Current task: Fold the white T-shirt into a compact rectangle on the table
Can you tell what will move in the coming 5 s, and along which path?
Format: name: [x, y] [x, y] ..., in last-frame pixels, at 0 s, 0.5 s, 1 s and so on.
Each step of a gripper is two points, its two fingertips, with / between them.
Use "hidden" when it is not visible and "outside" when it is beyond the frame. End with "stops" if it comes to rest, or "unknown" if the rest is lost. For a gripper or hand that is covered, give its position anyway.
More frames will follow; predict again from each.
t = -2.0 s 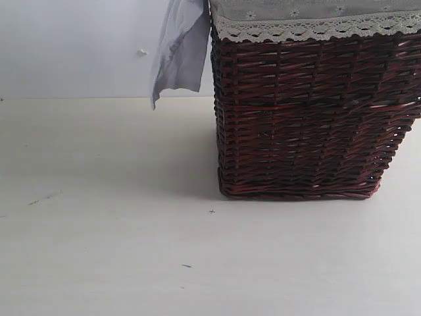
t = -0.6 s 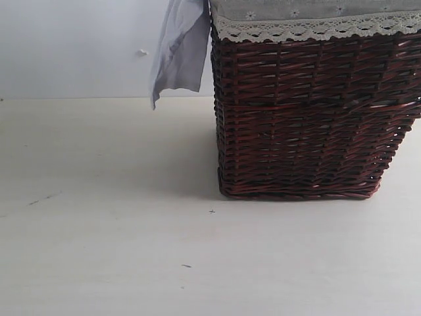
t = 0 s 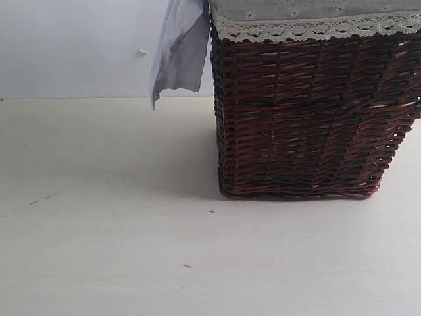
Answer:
brown wicker basket: [312, 92] [312, 92] [312, 92] [312, 92] [312, 92] [311, 92] [275, 98] [144, 122] [117, 132] [111, 125] [89, 100]
white T-shirt: [182, 47] [182, 47] [182, 47] [182, 47] [182, 47] [182, 46] hidden [56, 6] [32, 12] [43, 11] hidden
robot's left gripper: outside outside [42, 88]/[42, 88] [111, 90]/[134, 108] [140, 96]/[171, 127] [151, 57]/[153, 58] outside outside stops
robot's right gripper: outside outside [419, 112]/[419, 112] [321, 171]/[321, 171] [319, 153]/[319, 153] [321, 154]/[321, 154] [324, 155]/[324, 155] [278, 169]/[278, 169] [159, 259]/[159, 258] [55, 264]/[56, 264] [69, 107]/[69, 107]

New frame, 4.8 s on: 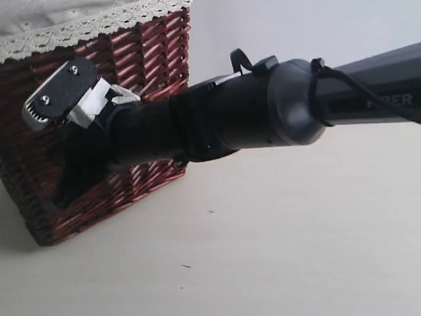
brown wicker basket: [91, 104] [86, 93] stops
white T-shirt: hidden hidden [74, 128] [104, 126] [107, 149] [101, 135] [101, 145] [103, 147] [152, 179] [214, 238] [214, 238]
robot's right gripper: [55, 151]/[55, 151] [85, 106]/[86, 106] [150, 43]/[150, 43] [231, 45]/[232, 45] [271, 186]/[272, 186] [266, 201]/[297, 178] [251, 187]/[290, 160] [188, 278]/[222, 200] [203, 217]/[249, 152] [209, 202]/[258, 139] [205, 206]/[254, 144]

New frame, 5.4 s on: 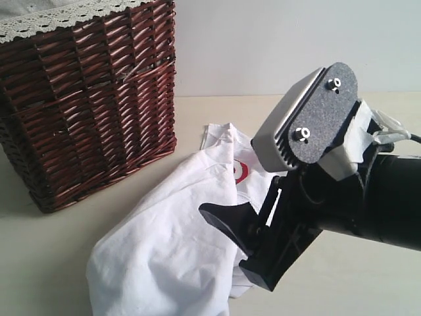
brown wicker basket: [86, 93] [108, 90] [152, 87] [177, 83] [193, 79] stops
white T-shirt: [214, 238] [215, 239] [221, 246] [222, 248] [222, 248] [222, 248] [222, 248] [222, 248] [222, 247] [222, 245] [245, 236]
robot's left gripper: outside outside outside outside outside outside [52, 158]/[53, 158] [83, 262]/[111, 267] [85, 260]/[113, 266] [86, 259]/[114, 264] [115, 276]/[137, 283]
robot's right gripper: [201, 211]/[250, 147] [193, 219]/[243, 156] [208, 199]/[258, 145] [225, 120]/[246, 107] [227, 121]/[247, 110] [301, 106]/[305, 103] [305, 208]/[305, 208] [302, 260]/[330, 247] [255, 263]/[288, 248] [281, 266]/[283, 264] [343, 131]/[345, 130]

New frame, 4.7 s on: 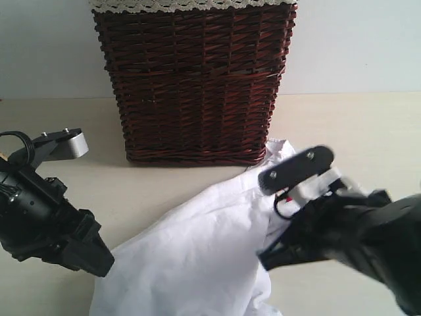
white T-shirt: [222, 245] [260, 230] [309, 237] [303, 227] [312, 176] [347, 149] [323, 119] [299, 89] [302, 92] [305, 94] [332, 109]
robot's left gripper: [85, 264]/[112, 270] [147, 267]/[163, 271] [182, 245]/[193, 251] [210, 240]/[226, 244] [244, 202]/[261, 198] [276, 127]/[289, 109] [276, 129]/[289, 109] [279, 120]/[295, 98] [316, 109]/[343, 86] [315, 108]/[343, 87] [253, 108]/[283, 103]
robot's right gripper: [296, 225]/[297, 224] [375, 81]/[377, 81] [380, 57]/[382, 57] [331, 50]/[332, 49] outside outside outside outside outside outside outside

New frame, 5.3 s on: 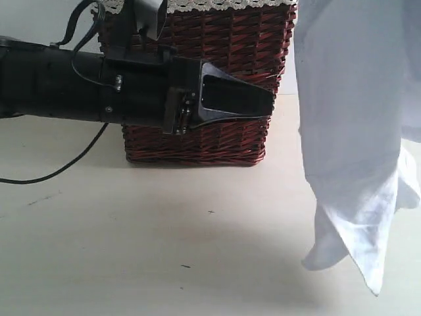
white T-shirt: [359, 122] [322, 114] [286, 105] [257, 110] [289, 165] [288, 196] [280, 211] stops
robot's left gripper: [271, 110]/[283, 104] [282, 114]/[302, 100] outside outside outside [130, 77]/[140, 72] [147, 168]/[161, 175] [153, 178]/[168, 183] stops
robot's right gripper: outside outside outside outside outside outside [404, 90]/outside [366, 128]/[367, 127] [331, 130]/[332, 130] [287, 121]/[287, 121] [281, 155]/[282, 155]

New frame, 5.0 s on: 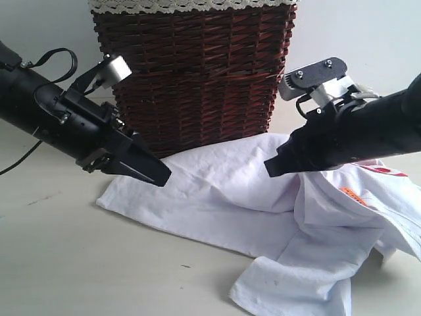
white T-shirt: [280, 211] [280, 211] [280, 211] [280, 211] [282, 213] [284, 215] [286, 219] [288, 223] stops
robot's left gripper: [155, 178]/[170, 182] [157, 176]/[172, 180] [157, 176]/[172, 180] [157, 176]/[172, 179] [158, 176]/[173, 179] [158, 175]/[173, 179] [159, 174]/[175, 177] [160, 173]/[175, 176] [160, 175]/[175, 178] [160, 182]/[175, 184] [160, 181]/[175, 184]
robot's right gripper: [281, 155]/[282, 155] [362, 120]/[362, 120] [297, 157]/[312, 155] [295, 161]/[333, 156] [296, 181]/[322, 178] [378, 190]/[380, 188] outside outside [417, 242]/outside [407, 260]/outside [415, 247]/outside

